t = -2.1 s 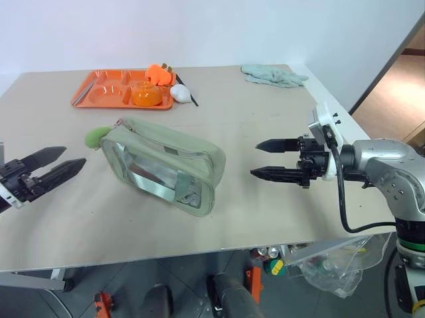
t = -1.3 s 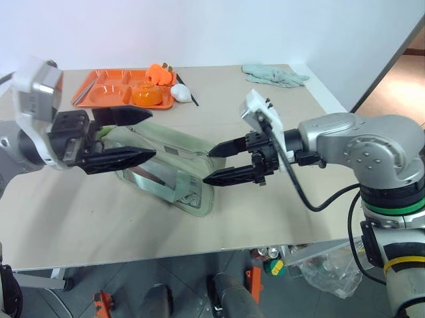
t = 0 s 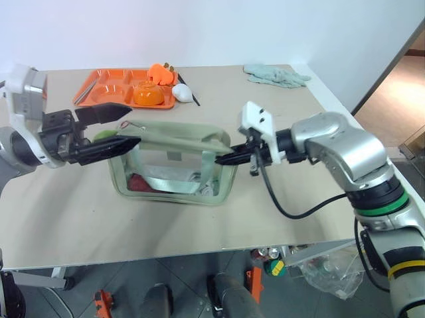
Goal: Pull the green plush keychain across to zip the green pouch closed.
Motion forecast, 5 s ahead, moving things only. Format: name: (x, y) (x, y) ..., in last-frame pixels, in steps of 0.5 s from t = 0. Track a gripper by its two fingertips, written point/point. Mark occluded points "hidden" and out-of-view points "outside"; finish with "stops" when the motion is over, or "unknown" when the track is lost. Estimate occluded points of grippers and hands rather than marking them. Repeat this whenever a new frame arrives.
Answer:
green pouch with clear window: (173, 162) (189, 156) (193, 159) stops
green plush keychain: (107, 140) (122, 157) (127, 156) (126, 157) (127, 157) (129, 157) (130, 158) (130, 159) (130, 156) (124, 133) (145, 122)
left gripper: (133, 109)/(141, 139) (116, 104)/(126, 122) (101, 126)/(112, 144) (100, 133)/(111, 153) (90, 138)/(102, 157) (104, 139)/(114, 161) (80, 150)/(92, 162) (119, 151)/(128, 168) (129, 158)/(133, 164) (121, 132)/(125, 136) (134, 105)/(140, 119)
right gripper: (218, 156)/(214, 161) (234, 140)/(230, 148) (243, 135)/(236, 164) (255, 129)/(253, 153) (251, 143)/(249, 163) (247, 151)/(243, 157) (248, 154)/(244, 161) stops

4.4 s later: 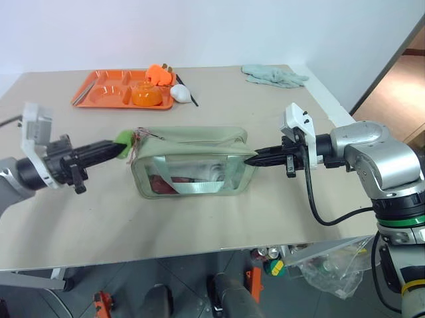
green pouch with clear window: (193, 162) (192, 161) (191, 161) (190, 162) (190, 162) (191, 162) (193, 164) (201, 164) (205, 164) stops
green plush keychain: (125, 143) (137, 119) (175, 132) (190, 137) (189, 137) (190, 138) (193, 138) (201, 140) (206, 140) (207, 140) (203, 144)
left gripper: (122, 142)/(127, 146) (129, 107)/(133, 118) (157, 97)/(165, 121) (147, 117)/(155, 142) (126, 148)/(136, 166) (136, 154)/(143, 164) (143, 160)/(148, 164) (150, 161)/(155, 164) (155, 160)/(160, 164) stops
right gripper: (247, 155)/(243, 162) (247, 155)/(243, 161) (245, 156)/(242, 163) (244, 156)/(240, 163) (243, 156)/(239, 163) (245, 154)/(239, 162) (248, 146)/(240, 161) (263, 93)/(254, 123) (218, 97)/(217, 134) (230, 106)/(232, 142) (212, 119)/(214, 154)

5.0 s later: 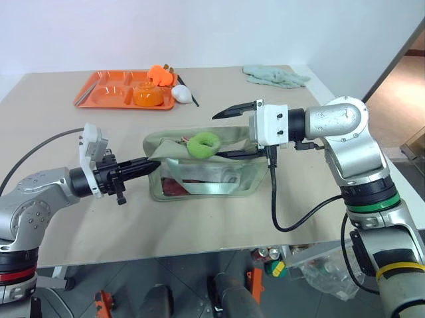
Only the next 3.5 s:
green plush keychain: (203, 144) (201, 137) (207, 132) (259, 110) (299, 139) (273, 169) (268, 169) (264, 168)
left gripper: (156, 160)/(161, 163) (157, 160)/(162, 164) (154, 162)/(159, 165) (155, 161)/(160, 164) (159, 160)/(164, 164) (158, 159)/(163, 162) (154, 154)/(160, 160) (147, 147)/(154, 156)
right gripper: (212, 119)/(214, 154) (212, 133)/(213, 137) (220, 127)/(220, 132) (270, 104)/(271, 109) (307, 136)/(307, 140) (273, 167)/(273, 172) (283, 159)/(280, 171) (299, 147)/(294, 170)

